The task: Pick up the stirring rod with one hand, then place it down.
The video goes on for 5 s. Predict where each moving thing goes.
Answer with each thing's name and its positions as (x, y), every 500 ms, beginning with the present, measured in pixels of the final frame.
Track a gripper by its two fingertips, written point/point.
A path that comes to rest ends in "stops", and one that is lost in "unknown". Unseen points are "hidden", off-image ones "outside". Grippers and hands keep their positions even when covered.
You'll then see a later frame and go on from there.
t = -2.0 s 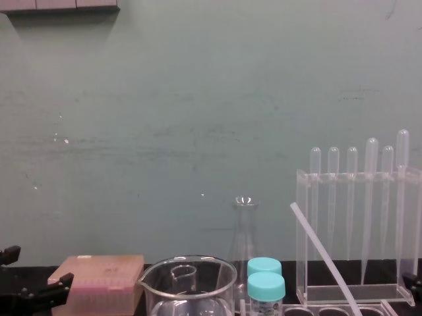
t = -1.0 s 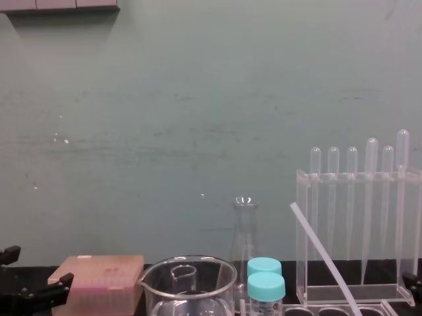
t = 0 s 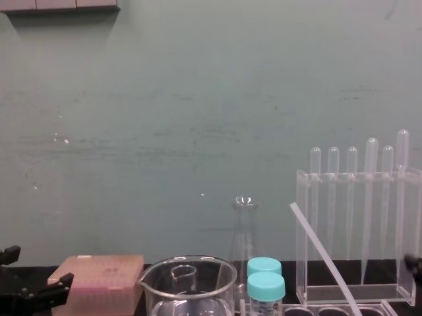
white stirring rod: (338, 279) (338, 279) (338, 279) (338, 279) (338, 279) (338, 279) (338, 279) (340, 278) (340, 278) (349, 242) (380, 194)
right black gripper: (407, 261)/(421, 232) (339, 196)/(377, 161) (288, 185)/(336, 150) (275, 237)/(316, 210) (280, 251)/(317, 228) (281, 250)/(314, 229) (288, 246)/(309, 232) (299, 241)/(305, 237) (299, 241)/(305, 237) (313, 191)/(319, 187) (353, 143)/(361, 139)

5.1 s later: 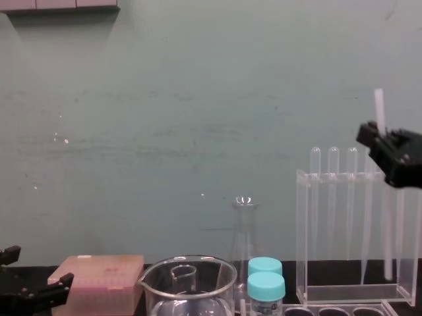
white stirring rod: (386, 184) (394, 197) (393, 195) (392, 194) (392, 194) (392, 194) (392, 194) (392, 194) (386, 194) (376, 194) (359, 233)
right black gripper: (361, 133)/(370, 129) (368, 146)/(377, 143) (367, 144)/(376, 140) (366, 143)/(375, 139) (366, 142)/(375, 139) (366, 142)/(375, 139) (366, 142)/(375, 139) (366, 142)/(375, 139) (360, 142)/(369, 138) (349, 142)/(359, 138) (328, 182)/(336, 178)

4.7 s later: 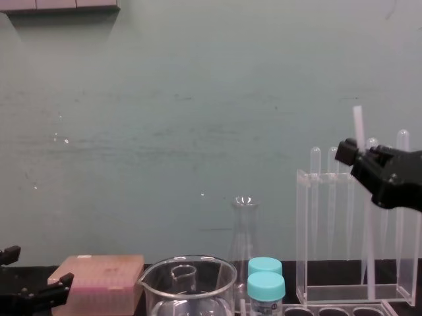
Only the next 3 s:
white stirring rod: (367, 203) (353, 253) (356, 278) (338, 278) stops
right black gripper: (339, 150)/(348, 147) (320, 203)/(328, 199) (313, 238)/(320, 233) (312, 238)/(320, 230) (301, 242)/(324, 223) (339, 230)/(369, 209) (377, 218)/(413, 194)

